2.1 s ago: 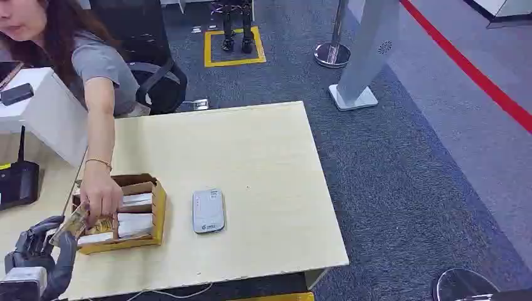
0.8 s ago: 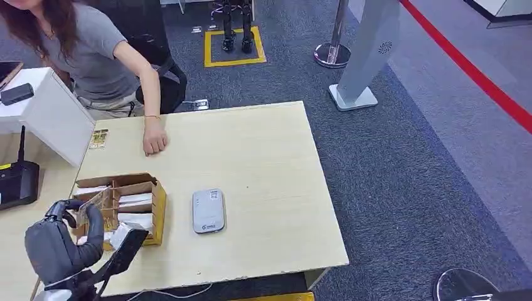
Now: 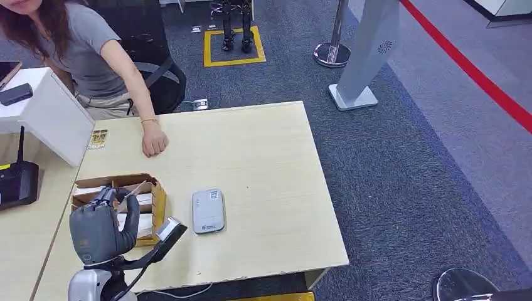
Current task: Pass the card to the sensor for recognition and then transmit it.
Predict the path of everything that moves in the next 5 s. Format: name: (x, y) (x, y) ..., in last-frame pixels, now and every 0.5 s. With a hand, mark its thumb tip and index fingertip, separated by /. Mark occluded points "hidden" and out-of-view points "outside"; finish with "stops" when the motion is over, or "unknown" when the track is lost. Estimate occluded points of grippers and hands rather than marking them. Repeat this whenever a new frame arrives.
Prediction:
gold patterned card: (129, 194) (134, 198) (136, 204) hidden hidden hidden hidden (157, 203) (166, 199) (179, 198) hidden
gold patterned card: hidden hidden (100, 225) (104, 222) (104, 220) (100, 219) (92, 220) (102, 228) (116, 233) stops
robot hand: (131, 196)/(121, 192) (138, 200)/(130, 195) (144, 205)/(138, 200) (148, 211)/(143, 206) (153, 211)/(149, 205) (157, 208)/(155, 202) (160, 206)/(159, 199) (164, 205)/(164, 199) (173, 202)/(175, 195) (185, 202)/(188, 196) (193, 204)/(196, 198)
human hand: (144, 150)/(149, 156) (144, 150)/(149, 156) (144, 150)/(149, 156) (133, 159)/(152, 165) (126, 166)/(157, 173) (120, 168)/(148, 173) (107, 172)/(130, 170) (97, 210)/(110, 217) (87, 176)/(96, 182) (138, 150)/(153, 154) (158, 149)/(176, 152)

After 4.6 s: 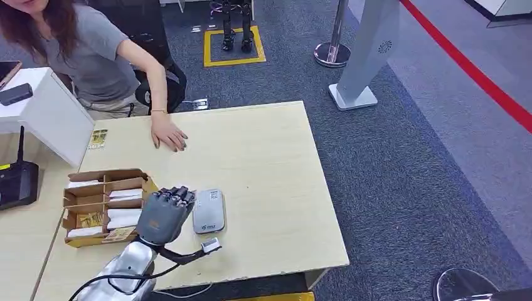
gold patterned card: (183, 199) hidden hidden hidden hidden hidden hidden (136, 153) (111, 148) (94, 141) (107, 130)
robot hand: (189, 203)/(191, 196) (194, 205)/(197, 198) (200, 211)/(204, 205) (206, 217)/(210, 211) (207, 219)/(211, 213) (208, 222)/(213, 216) (176, 188)/(177, 181) (141, 160)/(139, 152) (115, 156)/(112, 148) (95, 154)/(91, 140) (110, 165)/(100, 126)
human hand: (157, 147)/(175, 150) (158, 150)/(176, 153) (158, 151)/(176, 154) (157, 151)/(176, 155) (157, 151)/(177, 155) (157, 151)/(177, 155) (155, 140)/(172, 149) (142, 132)/(157, 144) (116, 135)/(126, 142) (95, 132)/(102, 136) (98, 116)/(106, 122)

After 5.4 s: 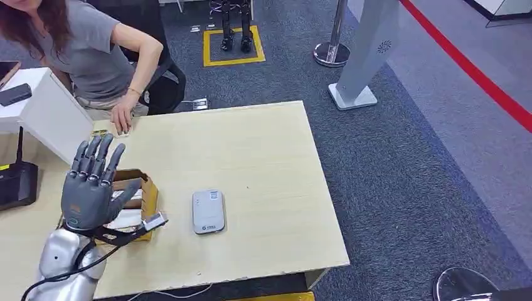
robot hand: (137, 183)/(122, 146) (141, 212)/(125, 180) (52, 225)/(0, 215) (51, 243)/(2, 227) (58, 266)/(25, 233) (78, 275)/(57, 232) (114, 263)/(103, 220) (123, 264)/(116, 221) (122, 265)/(115, 221) stops
human hand: (113, 123)/(120, 134) (120, 132)/(121, 144) (121, 126)/(122, 146) stops

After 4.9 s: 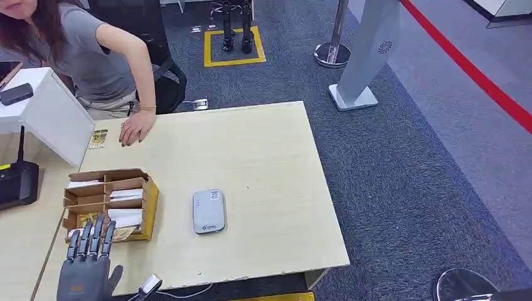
gold patterned card: (119, 234) (119, 234) (119, 234) (119, 234) (118, 231) (117, 226) (117, 226) (113, 212) (104, 177) (96, 148) (96, 142)
robot hand: (119, 267)/(112, 222) (115, 260)/(109, 216) (113, 252)/(106, 209) (115, 246)/(108, 204) (117, 239)/(111, 209) (117, 233)/(113, 223) (119, 231)/(116, 222) (116, 216)/(112, 208) (105, 182)/(100, 174) (96, 155)/(89, 147) (94, 153)/(88, 142)
human hand: (121, 126)/(121, 146) (121, 126)/(121, 146) (121, 126)/(121, 146) (121, 126)/(121, 146) (121, 126)/(121, 146) (121, 127)/(121, 145) (121, 127)/(120, 144) (117, 127)/(116, 145) (105, 127)/(108, 151) (94, 125)/(101, 154) (91, 122)/(98, 146)

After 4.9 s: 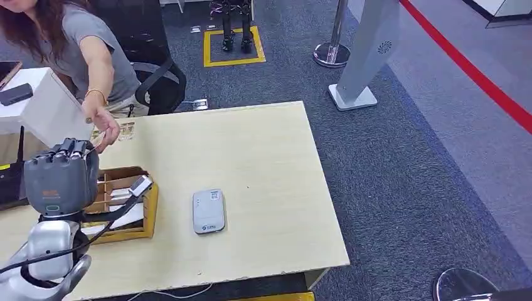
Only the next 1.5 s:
gold patterned card: (96, 144) (100, 133) (125, 131) (141, 131)
robot hand: (93, 154)/(87, 146) (99, 151)/(89, 126) (116, 161)/(90, 123) (125, 166)/(91, 121)
human hand: (89, 121)/(97, 149) (101, 126)/(102, 135) (120, 120)/(128, 127) (131, 116)/(143, 122)

